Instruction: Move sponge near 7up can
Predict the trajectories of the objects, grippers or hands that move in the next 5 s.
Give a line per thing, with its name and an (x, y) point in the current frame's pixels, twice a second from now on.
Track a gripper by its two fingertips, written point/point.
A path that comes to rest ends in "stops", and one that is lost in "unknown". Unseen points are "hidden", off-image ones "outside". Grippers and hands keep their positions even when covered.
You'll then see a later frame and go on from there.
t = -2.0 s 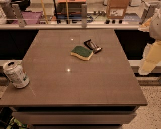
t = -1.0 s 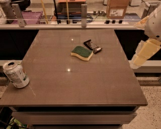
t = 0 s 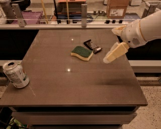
green and yellow sponge: (82, 53) (82, 53) (82, 53) (82, 53) (82, 53) (81, 53) (79, 54) (78, 54) (78, 53) stops
white gripper with yellow fingers: (105, 61)/(112, 30) (97, 61)/(105, 34) (88, 60)/(99, 37) (83, 60)/(95, 41) (80, 62)/(92, 43) (77, 65)/(88, 47) (75, 65)/(85, 49) (76, 62)/(82, 51) (77, 60)/(81, 52) (77, 59)/(81, 53) (77, 59)/(80, 52)

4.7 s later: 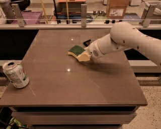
green and yellow sponge: (78, 53) (77, 52) (77, 52) (77, 51) (76, 50) (73, 50) (68, 50) (64, 53) (60, 59) (54, 68) (49, 75)
white gripper with yellow fingers: (77, 59)/(81, 53) (77, 58)/(80, 52) (77, 58)/(80, 51) (77, 57)/(80, 50) (76, 56)/(79, 50) (74, 56)/(77, 49) (70, 56)/(73, 49) (67, 59)/(70, 52) (63, 66)/(66, 58) (57, 76)/(60, 67) (52, 84)/(55, 74)

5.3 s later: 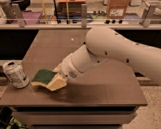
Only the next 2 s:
green and yellow sponge: (46, 79) (44, 81) (42, 84) (42, 85) (40, 87)
white gripper with yellow fingers: (49, 88)/(52, 77) (46, 90)/(50, 79) (44, 92)/(48, 81) (43, 94)/(47, 81) (42, 98)/(46, 79)

